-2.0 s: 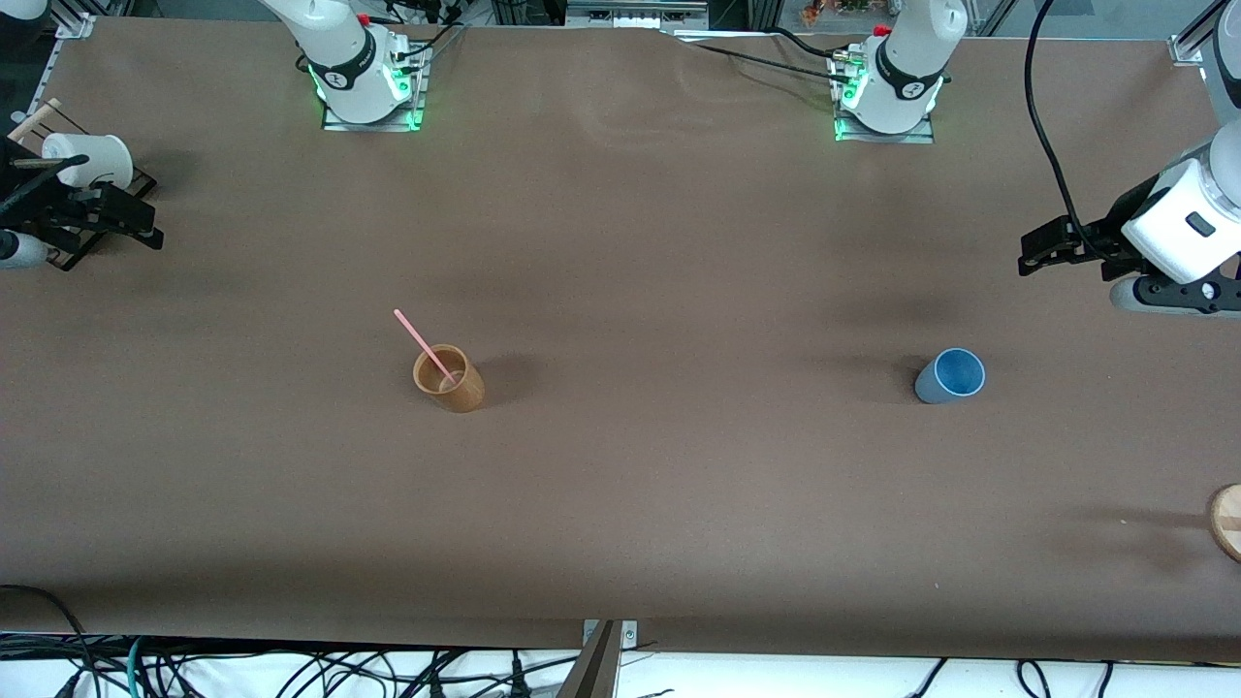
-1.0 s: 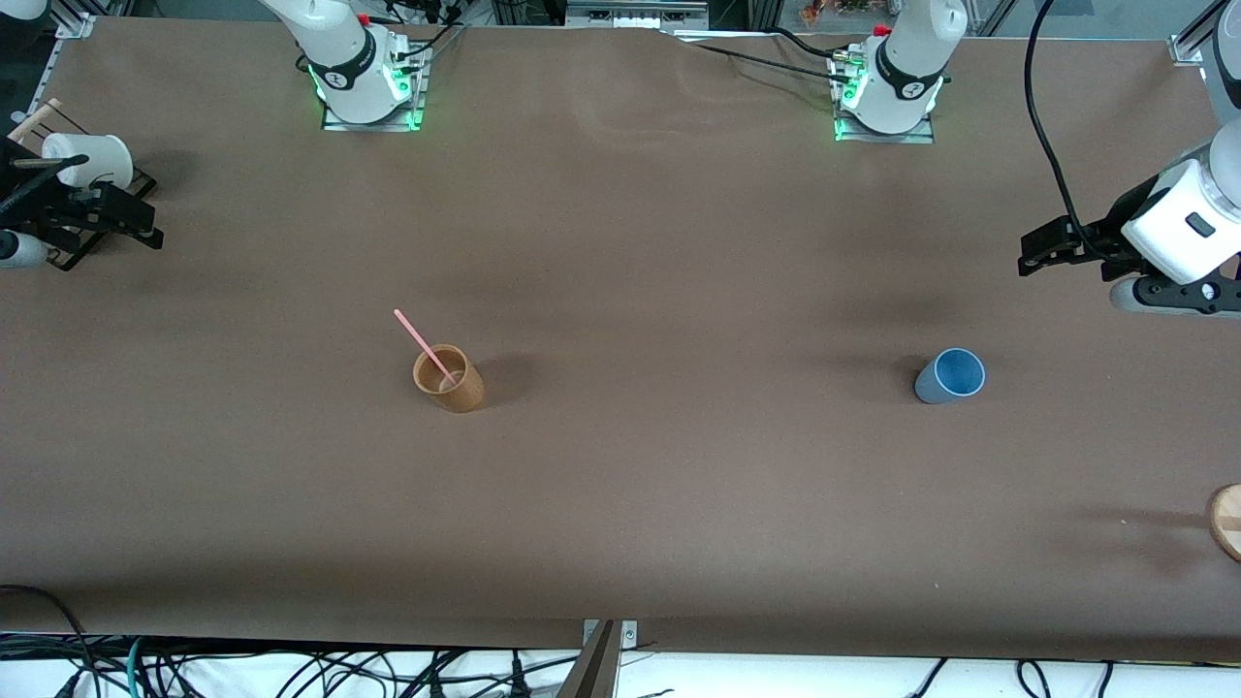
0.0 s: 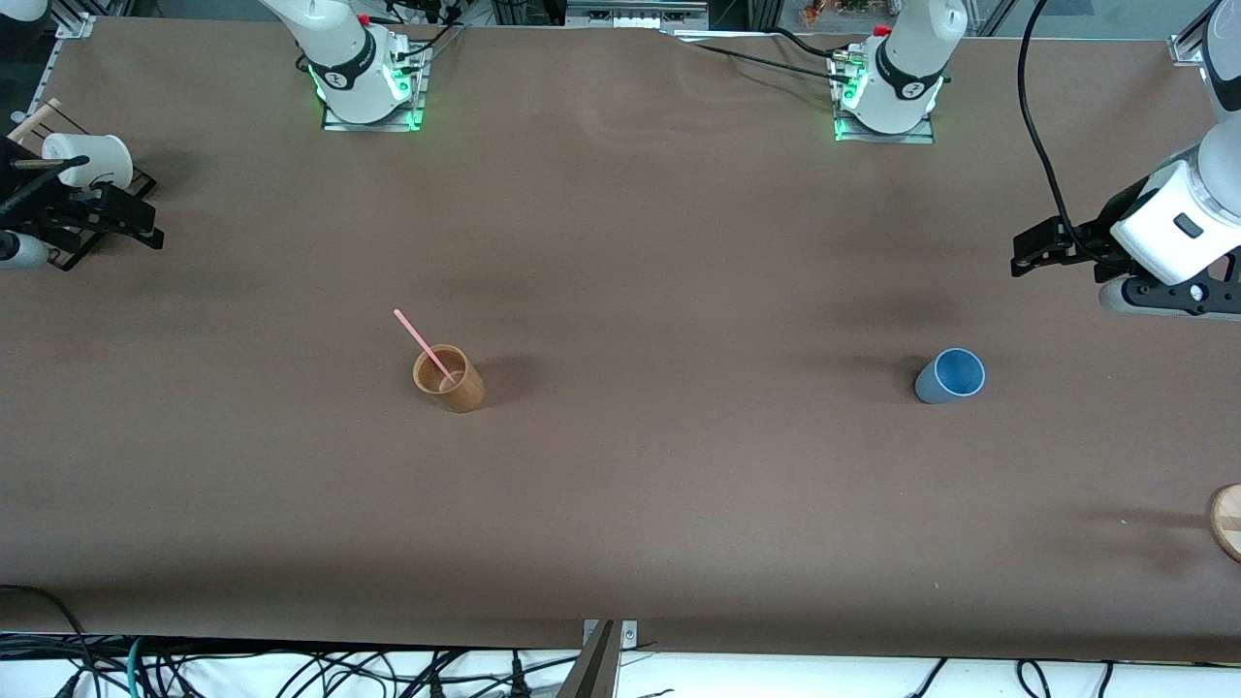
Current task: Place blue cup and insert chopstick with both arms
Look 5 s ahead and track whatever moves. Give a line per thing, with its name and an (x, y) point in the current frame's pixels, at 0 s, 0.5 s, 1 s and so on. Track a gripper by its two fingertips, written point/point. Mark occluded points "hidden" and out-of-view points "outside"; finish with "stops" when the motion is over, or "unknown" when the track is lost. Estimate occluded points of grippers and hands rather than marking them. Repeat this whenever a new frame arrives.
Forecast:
blue cup: (950, 376) (950, 376) (950, 376) (950, 376) (950, 376) (950, 376) (950, 376) (951, 376) (937, 376) (921, 376) hidden
robot's left gripper: (1016, 268)/(1093, 274) (1000, 281)/(1074, 287) (990, 331)/(1056, 341) (988, 352)/(1047, 359) (974, 372)/(1031, 380) (962, 380)/(1018, 388) (952, 377)/(1002, 384) (969, 381)/(978, 382) (968, 382)/(972, 382) (884, 374)/(887, 374) (708, 329)/(711, 329)

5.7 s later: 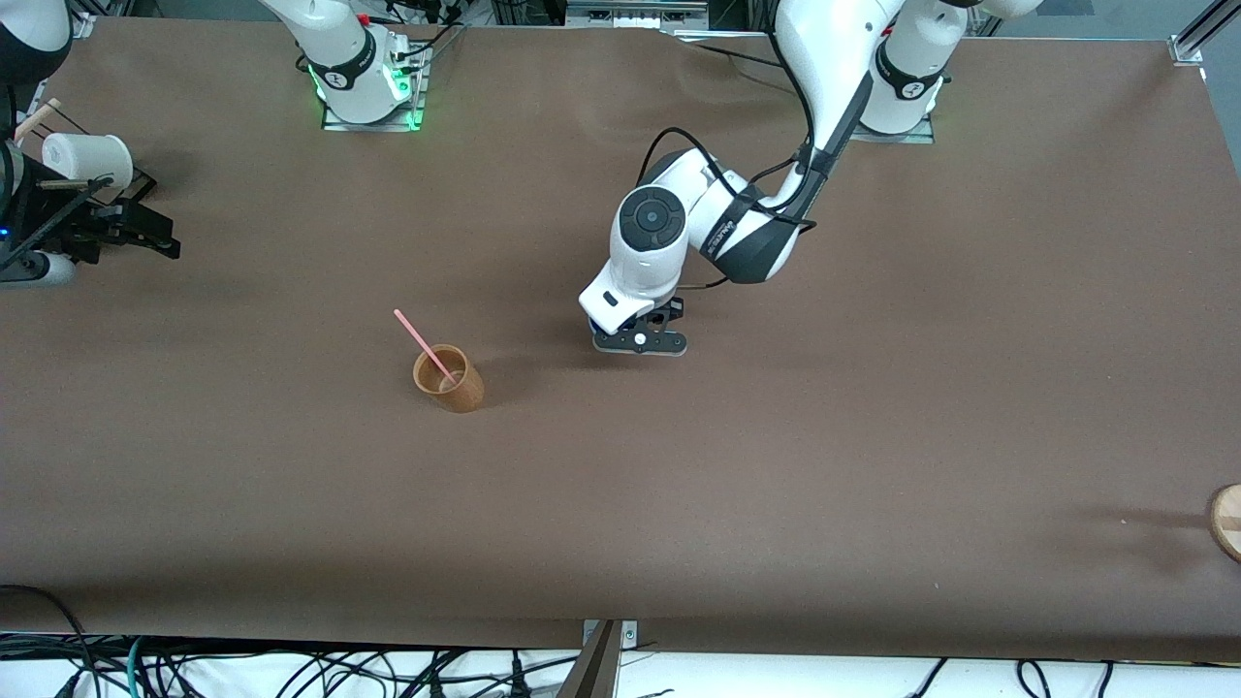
robot's left gripper: (635, 321)/(638, 321) (628, 326)/(631, 326) (625, 330)/(628, 330) (608, 331)/(638, 332) (595, 324)/(650, 325) (655, 335)/(718, 330) (786, 320)/(853, 305) (956, 285)/(1029, 279) (1044, 258)/(1118, 258) (1055, 242)/(1132, 244) (1044, 234)/(1120, 237)
robot's right gripper: (100, 256)/(174, 252) (100, 256)/(174, 252) (100, 256)/(175, 252) (109, 252)/(184, 246) (116, 252)/(190, 246) (119, 252)/(194, 246) (121, 252)/(195, 246) (228, 280)/(298, 262) (355, 333)/(413, 308) (395, 351)/(440, 329) (409, 344)/(430, 334)

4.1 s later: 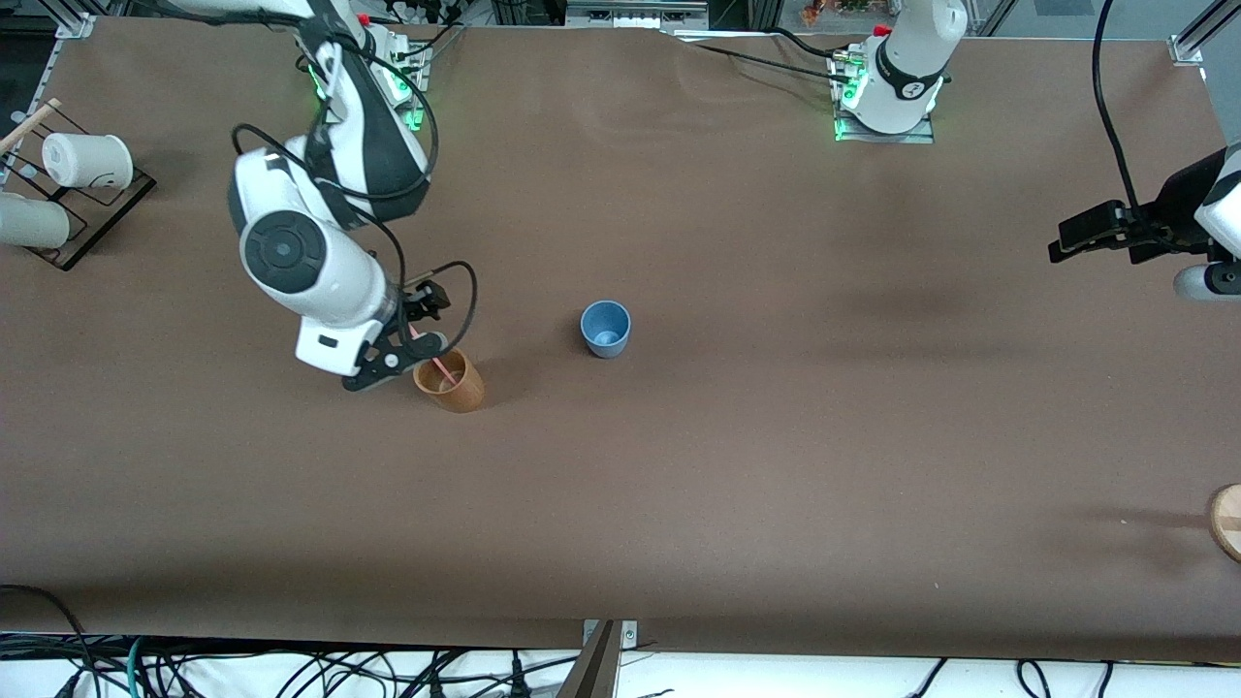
pink chopstick: (429, 351) (429, 351) (429, 351) (426, 347) (422, 342) (417, 335) (427, 302) (460, 270) (529, 257) (569, 280) (586, 297)
robot's left gripper: (1053, 253)/(1127, 255) (1051, 241)/(1127, 243) (1043, 232)/(1118, 235) (1020, 228)/(1095, 234) (1019, 229)/(1095, 235) (1024, 230)/(1099, 235) stops
robot's right gripper: (373, 341)/(430, 316) (401, 348)/(436, 332) (409, 344)/(429, 335) (413, 341)/(418, 339) (397, 323)/(402, 321) (387, 297)/(393, 295) (379, 261)/(385, 259) (437, 212)/(443, 211) (503, 196)/(509, 195) (551, 251)/(556, 250) (570, 261)/(576, 260)

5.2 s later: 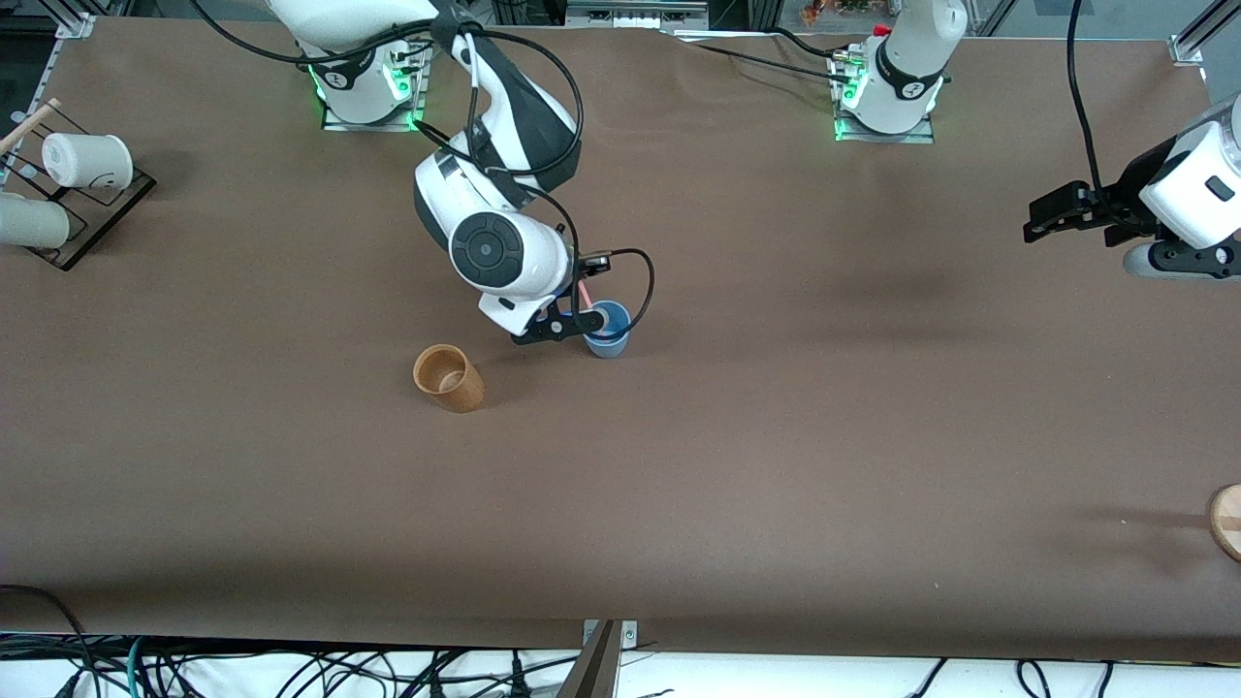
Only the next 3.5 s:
robot's right gripper: (574, 276)/(580, 274) (563, 286)/(598, 279) (444, 310)/(508, 303) (284, 339)/(349, 343) (137, 336)/(208, 340) (94, 299)/(171, 298) (77, 271)/(154, 267) (94, 246)/(169, 243)

